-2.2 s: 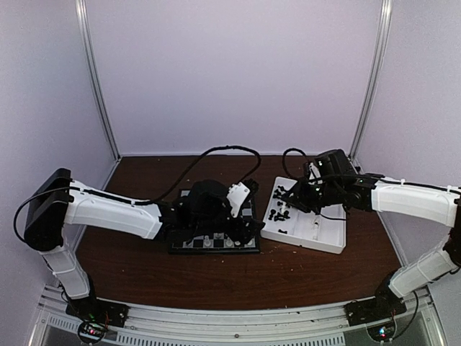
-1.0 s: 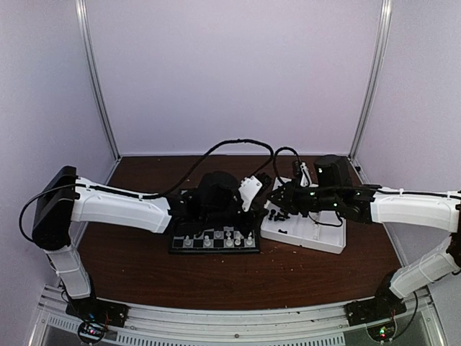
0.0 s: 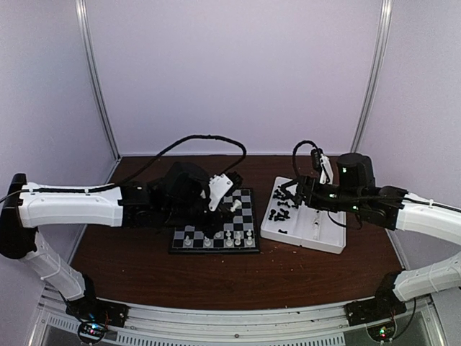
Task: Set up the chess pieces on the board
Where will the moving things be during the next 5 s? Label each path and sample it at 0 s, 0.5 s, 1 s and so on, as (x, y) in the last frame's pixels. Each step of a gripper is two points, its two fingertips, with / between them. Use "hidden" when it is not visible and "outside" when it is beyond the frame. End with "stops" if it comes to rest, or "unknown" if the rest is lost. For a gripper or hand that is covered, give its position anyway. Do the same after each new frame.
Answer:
tall white chess piece: (236, 206) (190, 211) (190, 214) (188, 218) (186, 222) (184, 225) stops
robot's left gripper: (230, 213)/(232, 215) (185, 220)/(187, 221) (186, 217)/(188, 217) (185, 221)/(187, 220) (182, 228)/(185, 228) (179, 227)/(186, 226) (177, 221)/(190, 219) (168, 211)/(183, 215) (173, 212)/(188, 216) (177, 218)/(188, 221) (180, 221)/(185, 222)
robot's right gripper: (281, 188)/(296, 193) (279, 195)/(294, 198) (284, 198)/(298, 202) (292, 196)/(306, 201) (292, 200)/(305, 204) (292, 198)/(304, 203) (291, 199)/(303, 204) (292, 199)/(305, 204) (300, 190)/(314, 194) stops

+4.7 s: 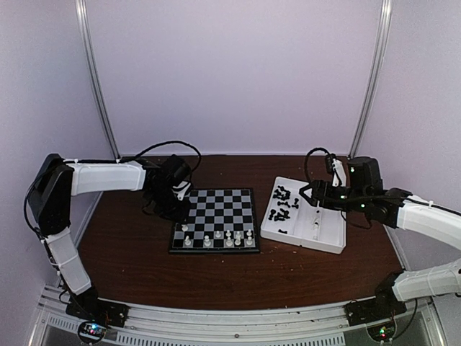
tall white chess piece: (184, 226) (182, 225) (191, 214) (206, 223) (217, 231) (217, 234) (218, 237) (218, 238) stops
robot's left gripper: (178, 220)/(187, 222) (181, 221)/(184, 222) (191, 210)/(194, 211) (212, 215)/(215, 216) (218, 228)/(220, 229) (216, 231)/(219, 232) (218, 233)/(220, 234) (219, 235)/(221, 237) (217, 236)/(221, 238) (217, 234)/(224, 239) (209, 213)/(223, 222)
robot's right gripper: (300, 191)/(314, 195) (301, 191)/(315, 195) (302, 190)/(316, 194) (302, 191)/(316, 195) (303, 191)/(317, 196) (303, 190)/(317, 195) (304, 191)/(317, 196) (303, 191)/(317, 196) (304, 191)/(317, 196) (304, 190)/(317, 195) (312, 199)/(324, 202)

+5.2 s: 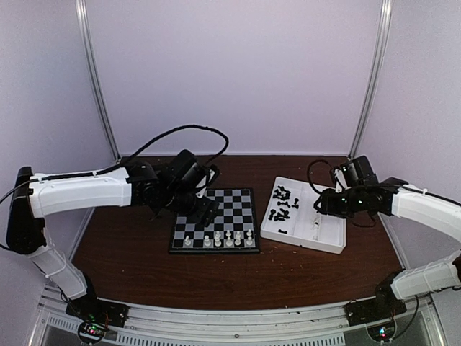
white chess bishop: (316, 221) (316, 221) (316, 221) (316, 221) (316, 220) (315, 220) (315, 220) (315, 221) (314, 216) (307, 208) (294, 206)
robot's left gripper: (196, 203)/(216, 215) (183, 196)/(211, 209) (180, 192)/(208, 206) (180, 191)/(207, 205) (180, 191)/(207, 205) (180, 191)/(207, 205) (180, 191)/(208, 206) (180, 191)/(208, 206) (180, 191)/(208, 206) (191, 197)/(217, 211) (241, 201)/(262, 214)
robot's right gripper: (315, 205)/(326, 208) (312, 206)/(322, 209) (310, 210)/(318, 213) (311, 214)/(319, 217) (310, 213)/(318, 216) (309, 213)/(317, 215) (310, 214)/(318, 215) (310, 216)/(316, 217) (311, 216)/(315, 217) (306, 198)/(310, 200) (290, 201)/(294, 205)

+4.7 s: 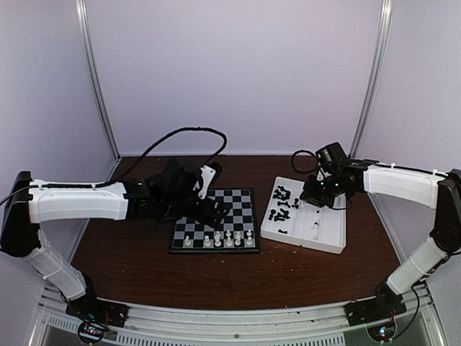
white chess bishop: (303, 204) (289, 207) (286, 207) (285, 206) (287, 210) (290, 213) (293, 211) (294, 213) (293, 214) (291, 216) (260, 211)
robot's left gripper: (205, 197)/(229, 211) (255, 206)/(274, 221) (267, 202)/(283, 215) (274, 200)/(288, 214) (279, 208)/(288, 219) (286, 211)/(293, 220) (290, 211)/(295, 218) (291, 216)/(294, 220) (292, 216)/(295, 220) (291, 219)/(292, 220) (256, 212)/(257, 214)
robot's right gripper: (301, 197)/(305, 200) (287, 202)/(290, 205) (285, 199)/(288, 203) (284, 201)/(287, 205) (284, 202)/(287, 207) (289, 207)/(291, 212) (295, 210)/(298, 215) (296, 211)/(299, 215) (296, 210)/(299, 215) (294, 208)/(299, 217) (304, 190)/(319, 203)

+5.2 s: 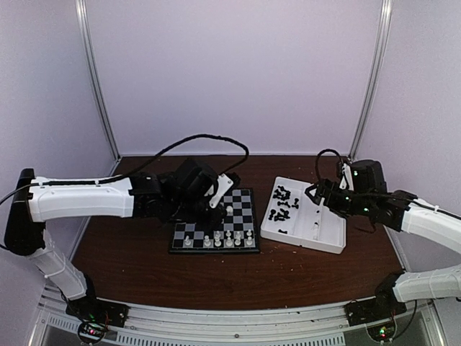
white chess bishop: (228, 210) (194, 218) (188, 228) (195, 237) (196, 240) stops
robot's left gripper: (222, 213)/(224, 215) (173, 221)/(175, 221) (183, 233)/(185, 233) (190, 239)/(192, 240) (193, 242)/(195, 242) (193, 243)/(195, 243) (196, 243)/(198, 243) (195, 243)/(198, 243) (193, 243)/(197, 244) stops
robot's right gripper: (306, 191)/(324, 201) (305, 193)/(328, 199) (307, 192)/(331, 198) stops

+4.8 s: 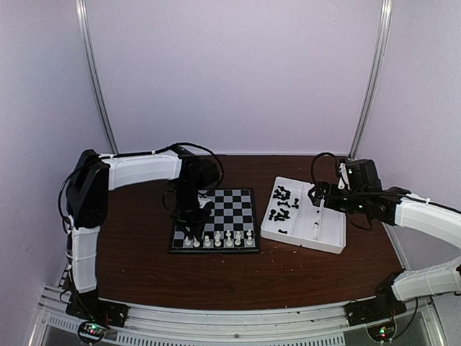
robot's left gripper: (193, 239)/(199, 241) (194, 242)/(198, 243) (195, 242)/(198, 242) (190, 234)/(201, 237) (168, 193)/(186, 197) (149, 189)/(177, 194) (151, 188)/(179, 195) (152, 188)/(180, 197) (154, 190)/(181, 199) (156, 192)/(183, 201) (161, 193)/(188, 202)
robot's right gripper: (309, 193)/(333, 199) (309, 193)/(333, 199) (309, 193)/(333, 200) (310, 193)/(333, 200) (315, 201)/(328, 203) (309, 217)/(319, 220) (310, 222)/(318, 225) (309, 226)/(317, 229) (313, 226)/(314, 227) (313, 221)/(314, 221) (309, 214)/(317, 216)

